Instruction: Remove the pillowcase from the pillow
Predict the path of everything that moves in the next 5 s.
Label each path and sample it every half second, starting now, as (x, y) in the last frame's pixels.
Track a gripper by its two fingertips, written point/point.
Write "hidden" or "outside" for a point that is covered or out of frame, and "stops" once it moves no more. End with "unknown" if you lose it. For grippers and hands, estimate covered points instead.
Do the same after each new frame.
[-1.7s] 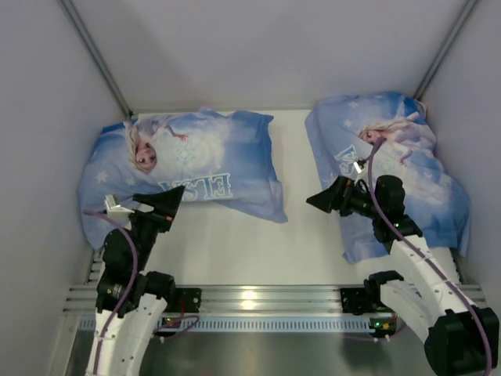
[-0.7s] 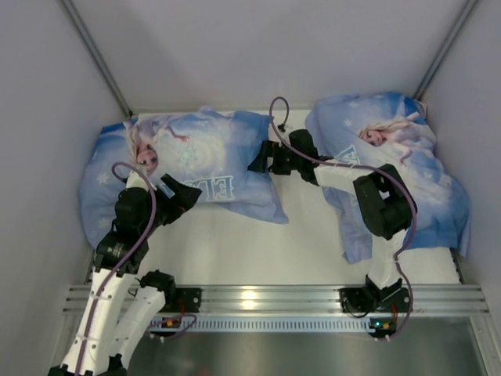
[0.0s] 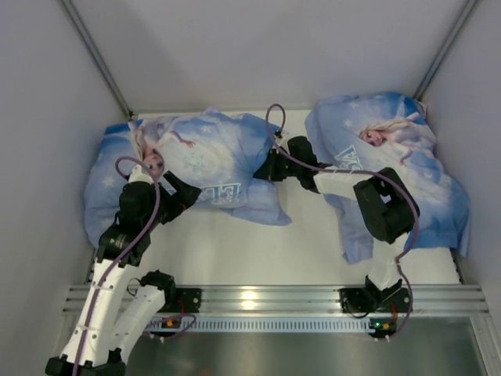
pink and blue printed pillowcase: (185, 169) (244, 162) (270, 161) (270, 161) (269, 161) (316, 144) (353, 140) (296, 139) (239, 147) (224, 162) (221, 164)
robot's left gripper: (180, 204)/(199, 189) (156, 205)/(178, 186) (162, 209)/(180, 188) (171, 185)/(182, 163) (184, 175)/(185, 170) (236, 166)/(236, 166) (273, 212)/(295, 206) (218, 197)/(235, 191) (179, 189)/(190, 188) (199, 186)/(223, 183) (234, 181)/(264, 180)
robot's right gripper: (256, 175)/(256, 175) (322, 173)/(322, 173) (335, 172)/(335, 172) (335, 175)/(335, 175) (333, 175)/(334, 175) (350, 141)/(351, 142) (364, 82)/(364, 82) (251, 77)/(252, 76) (175, 143)/(187, 133) (250, 146)/(273, 140) (288, 171)/(306, 175)

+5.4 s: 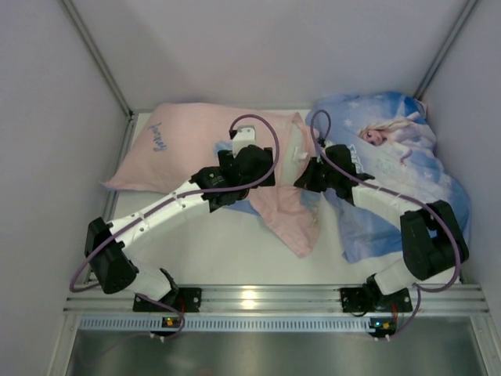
pink and blue printed pillowcase: (221, 164) (222, 186) (220, 186) (218, 185) (218, 185) (220, 186) (222, 186) (223, 186) (221, 186) (218, 186) (216, 187)
white pillow: (219, 157) (219, 174) (219, 174) (216, 173) (216, 173) (218, 173) (220, 173) (222, 173) (220, 173) stops
robot's left gripper: (238, 173)/(268, 172) (239, 189)/(266, 189) (228, 210)/(246, 209) (213, 212)/(230, 209) (210, 209)/(237, 207) (260, 184)/(289, 192) (270, 192)/(296, 204) (284, 200)/(288, 202) (270, 201)/(271, 201) (266, 203)/(267, 204) (243, 199)/(244, 199)
robot's right gripper: (294, 185)/(294, 185) (279, 237)/(279, 237) (290, 216)/(308, 215) (302, 191)/(321, 192) (302, 198)/(312, 199) (313, 206)/(313, 206) (314, 207)/(314, 207) (314, 210)/(315, 210) (308, 210)/(311, 210) (300, 203)/(301, 203) (310, 204)/(310, 204)

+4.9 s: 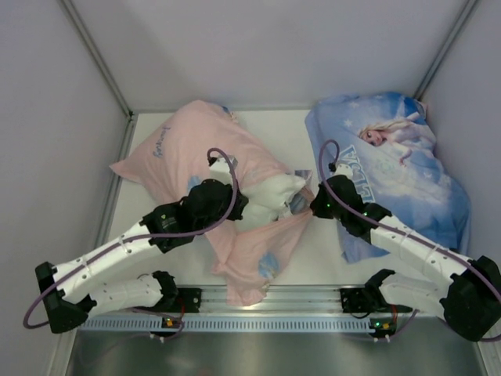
pink and blue printed pillowcase: (216, 186) (217, 188) (219, 187) (220, 185) (216, 179) (215, 173) (214, 169) (217, 173) stops
white pillow: (217, 172) (221, 173) (225, 172) (227, 172) (227, 169) (227, 167) (225, 161) (227, 165) (227, 166) (228, 167) (230, 170)
robot's left gripper: (245, 199)/(246, 199) (260, 199)/(261, 199) (278, 189)/(278, 189) (281, 186)/(281, 186) (279, 172)/(280, 172) (277, 164)/(277, 164) (269, 148)/(269, 148) (271, 158)/(271, 158) (271, 160)/(272, 160) (272, 161)/(273, 161) (260, 165)/(281, 160)
robot's right gripper: (312, 204)/(313, 204) (298, 206)/(315, 206) (293, 222)/(305, 227) (284, 212)/(297, 216) (276, 232)/(277, 232) (266, 264)/(266, 264) (267, 261)/(271, 261) (275, 246)/(296, 238) (268, 229)/(286, 223) (261, 231)/(275, 225) (268, 224)/(268, 223)

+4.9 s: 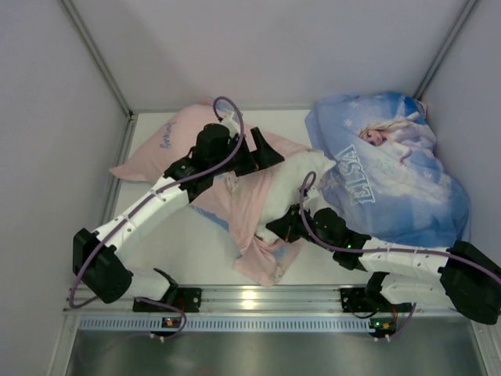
pink and blue printed pillowcase: (217, 175) (218, 173) (220, 171) (224, 169) (231, 181) (229, 183) (226, 182) (226, 182) (219, 200) (211, 206) (201, 216)
white pillow: (230, 170) (233, 169) (236, 169) (247, 174) (269, 188) (266, 198) (265, 198) (265, 198) (258, 203) (256, 208) (254, 211)
robot's left gripper: (262, 165)/(283, 159) (235, 195)/(256, 193) (242, 225)/(265, 226) (249, 217)/(249, 217) (225, 207)/(226, 206) (236, 166)/(258, 168) (283, 177)/(309, 187) (283, 161)/(283, 161) (256, 153)/(282, 156) (273, 174)/(297, 183) (230, 166)/(230, 166)
robot's right gripper: (267, 224)/(268, 224) (274, 219)/(275, 219) (275, 215)/(276, 215) (286, 223)/(287, 223) (324, 229)/(325, 229) (308, 251)/(309, 251) (307, 250)/(307, 249) (307, 249)/(308, 249) (312, 249)/(312, 249) (314, 249)/(314, 249) (327, 243)/(328, 243)

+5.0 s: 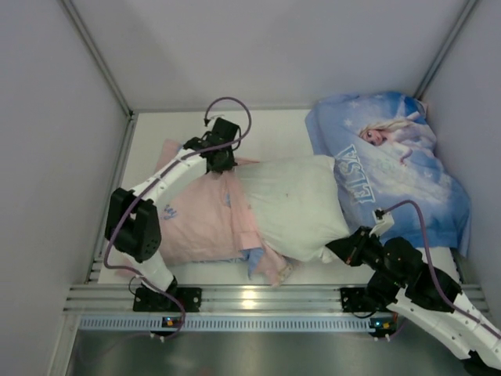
pink and blue printed pillowcase: (200, 217) (205, 225) (201, 222) (202, 219) (219, 210) (233, 210) (236, 211) (207, 209) (182, 195) (179, 192) (176, 193)
white pillow: (254, 211) (252, 216) (248, 211) (249, 206) (276, 192) (300, 189) (293, 190) (260, 196) (239, 204) (234, 211) (233, 211)
robot's left gripper: (226, 166)/(226, 166) (233, 169)/(258, 167) (206, 209)/(231, 204) (217, 216)/(218, 215) (194, 205)/(194, 205) (201, 207)/(201, 207) (202, 221)/(228, 217) (213, 190)/(230, 188) (223, 187)/(250, 187) (236, 156)/(265, 162) (244, 159)/(269, 170)
robot's right gripper: (328, 242)/(328, 242) (323, 237)/(324, 237) (320, 226)/(320, 226) (319, 220)/(319, 220) (345, 196)/(346, 196) (383, 196)/(384, 196) (372, 190)/(372, 190) (330, 216)/(331, 216) (294, 252)/(294, 252) (280, 271)/(281, 271) (280, 266)/(281, 266)

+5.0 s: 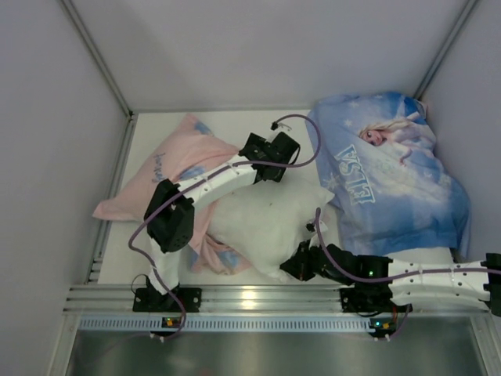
pink and blue printed pillowcase: (176, 193) (168, 198) (151, 209) (147, 212) (145, 212) (144, 213) (169, 223) (191, 231) (202, 233) (205, 230) (210, 225)
white pillow: (233, 211) (226, 214) (208, 222) (202, 228) (199, 228) (198, 229) (226, 236) (254, 242) (274, 238) (275, 231) (278, 221)
robot's left gripper: (244, 159)/(269, 170) (238, 160)/(238, 160) (211, 173)/(211, 173) (211, 177)/(211, 177) (211, 179)/(211, 179) (211, 181)/(211, 181) (226, 187)/(226, 187) (205, 179)/(205, 179) (201, 180)/(223, 173) (191, 193)/(215, 186) (210, 211)/(210, 211)
robot's right gripper: (281, 265)/(282, 265) (285, 263)/(305, 259) (293, 225)/(316, 218) (279, 207)/(304, 200) (258, 219)/(275, 204) (258, 211)/(259, 211) (288, 211)/(289, 210) (343, 210)/(344, 209) (352, 204)/(353, 204) (338, 194)/(338, 194) (338, 179)/(339, 179)

